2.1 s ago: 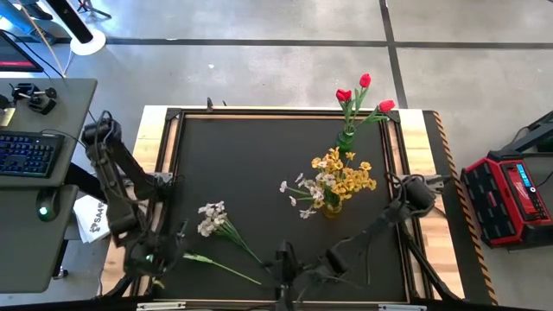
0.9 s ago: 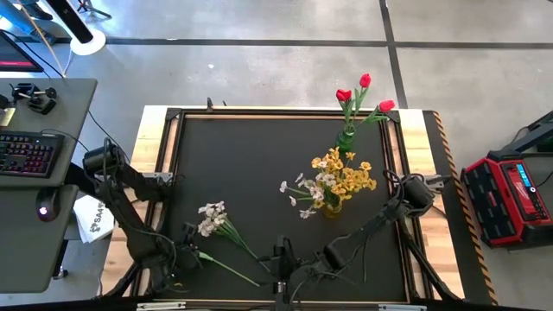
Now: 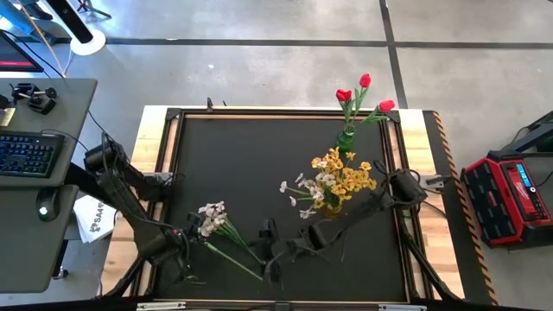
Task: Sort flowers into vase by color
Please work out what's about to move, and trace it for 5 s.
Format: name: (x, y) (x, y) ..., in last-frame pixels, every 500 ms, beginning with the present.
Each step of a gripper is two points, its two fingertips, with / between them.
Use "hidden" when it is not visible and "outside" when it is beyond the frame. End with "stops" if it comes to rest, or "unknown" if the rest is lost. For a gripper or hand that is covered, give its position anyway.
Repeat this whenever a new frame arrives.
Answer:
red tulip with green stem: (217, 251) (239, 240) (238, 240) (237, 240) (237, 243) (245, 254) (253, 266) (249, 273) (245, 276) (250, 271) (265, 257)
left gripper: (206, 242)/(203, 246) (242, 238)/(239, 243) (223, 226)/(220, 238) (204, 215)/(200, 234) (194, 209)/(188, 232) (215, 220)/(208, 243) (237, 232)/(228, 254) (248, 243)/(238, 264) (255, 253)/(248, 267) (258, 254)/(256, 258) (256, 242)/(256, 247)
right gripper: (247, 244)/(251, 266) (239, 228)/(241, 251) (241, 232)/(242, 248) (243, 236)/(243, 246) (245, 241)/(245, 245) (250, 247)/(250, 252) (254, 254)/(255, 259) (253, 259)/(254, 263) (255, 258)/(255, 269) (263, 250)/(259, 270) (276, 240)/(268, 255)

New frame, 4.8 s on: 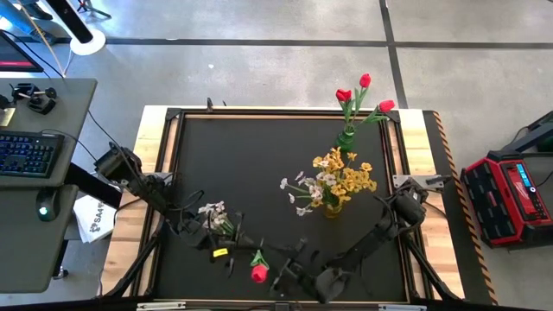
red tulip with green stem: (258, 264) (276, 247) (293, 230) (312, 175) (335, 104) (355, 99) (363, 102) (365, 100) (367, 101) (362, 103) (355, 109)
left gripper: (261, 245)/(260, 251) (249, 237)/(249, 242) (238, 228)/(237, 233) (231, 223)/(231, 228) (231, 223)/(231, 228) stops
right gripper: (270, 244)/(261, 261) (285, 234)/(278, 246) (300, 225)/(296, 232) (318, 178)/(316, 182) (339, 114)/(337, 119) (352, 113)/(352, 118) (357, 116)/(357, 121) (357, 114)/(357, 119) (358, 114)/(358, 120) (354, 118)/(354, 123) (351, 119)/(351, 127)

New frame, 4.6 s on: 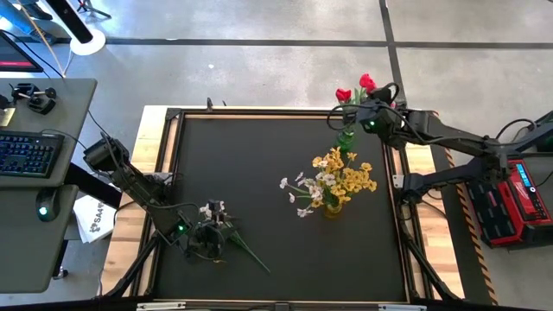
red tulip with green stem: (360, 104) (353, 110) (347, 116) stops
dense white flower bunch: (227, 232) (227, 232) (227, 232) (227, 232) (227, 232) (227, 232) (227, 232) (227, 232) (230, 232) (242, 234) (256, 237)
left gripper: (233, 226)/(232, 232) (234, 226)/(233, 232) (234, 226)/(233, 232) (233, 227)/(232, 232) (232, 227)/(231, 233) (223, 243)/(220, 256) (228, 251)/(219, 270) (242, 234)/(228, 250) (243, 239)/(238, 245) (254, 239)/(251, 244) (269, 241)/(266, 246)
right gripper: (353, 118)/(353, 124) (350, 119)/(351, 127) (348, 120)/(350, 131) (342, 129)/(342, 144) (334, 144)/(329, 163) (330, 202)/(329, 225) (334, 256)/(338, 280) (337, 262)/(339, 285) (324, 260)/(323, 283) (318, 260)/(317, 283) (303, 254)/(300, 277)

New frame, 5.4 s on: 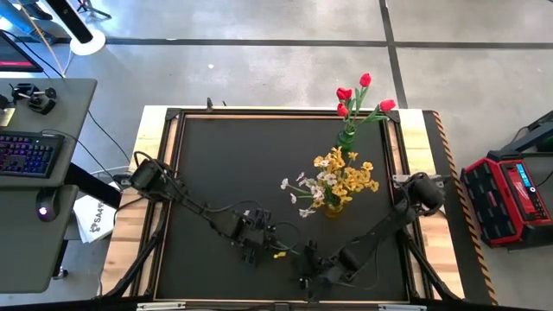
dense white flower bunch: (268, 239) (265, 236) (263, 234) (262, 234) (261, 234) (260, 235) (261, 236) (265, 291) (261, 304) (258, 302) (265, 294)
left gripper: (280, 243)/(277, 248) (262, 240)/(259, 255) (245, 239)/(242, 262) (230, 246)/(226, 269) (215, 253)/(211, 275) (212, 255)/(208, 276) (202, 262)/(200, 284) (238, 273)/(233, 298) (265, 273)/(258, 296) (282, 270)/(273, 289) (277, 265)/(270, 280)
right gripper: (290, 250)/(286, 272) (284, 244)/(280, 261) (278, 239)/(276, 251) (278, 239)/(276, 248) (278, 239)/(277, 245) (277, 241)/(275, 246) (280, 244)/(278, 249) (289, 289)/(289, 294) (283, 295)/(285, 300) (276, 288)/(278, 294) (279, 279)/(280, 286)

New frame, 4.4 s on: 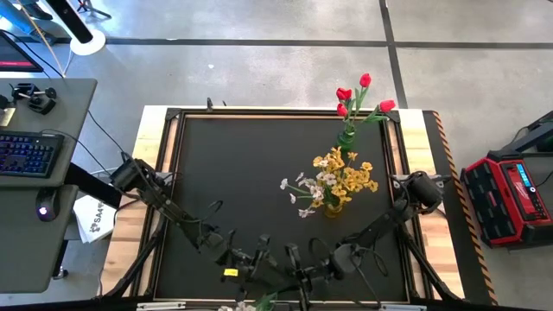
dense white flower bunch: (257, 303) (264, 295) (271, 288) (278, 280) (283, 273) (287, 267) (292, 260) (316, 239) (339, 218) (363, 197) (360, 201)
left gripper: (283, 270)/(273, 291) (278, 266)/(270, 282) (272, 262)/(268, 273) (266, 257)/(265, 263) (267, 253)/(267, 260) (268, 249)/(269, 257) (270, 244)/(270, 253) (266, 242)/(267, 256) (262, 240)/(264, 258) (257, 238)/(261, 261) (257, 238)/(261, 261)
right gripper: (276, 290)/(277, 295) (278, 280)/(279, 288) (281, 271)/(281, 280) (283, 261)/(283, 273) (287, 256)/(287, 266) (291, 251)/(290, 259) (296, 246)/(293, 251) (314, 234)/(311, 238) (332, 221)/(330, 225) (351, 208)/(348, 213) (348, 211)/(345, 215)

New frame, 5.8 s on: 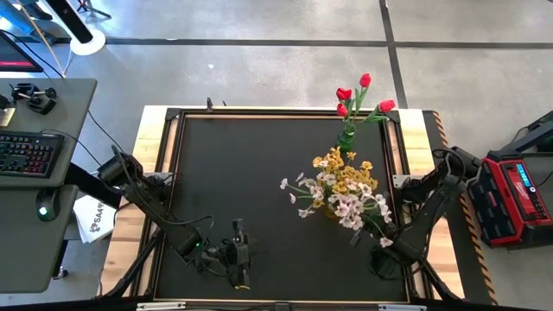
dense white flower bunch: (359, 212) (359, 211) (344, 198) (347, 199) (354, 210) (354, 213) (353, 215) (351, 216) (349, 214) (338, 206) (336, 209)
yellow flower bunch: (344, 176) (346, 176) (350, 178) (352, 177) (353, 181) (353, 182) (353, 182) (353, 182) (353, 182) (349, 181) (346, 185)
right gripper: (350, 215)/(347, 219) (349, 214)/(347, 219) (345, 208)/(342, 213) (343, 209)/(341, 214) (348, 214)/(344, 220) (355, 218)/(348, 228) (363, 222)/(352, 237) (363, 221)/(351, 238) (352, 213)/(341, 230) (343, 213)/(333, 229) (342, 214)/(332, 230)

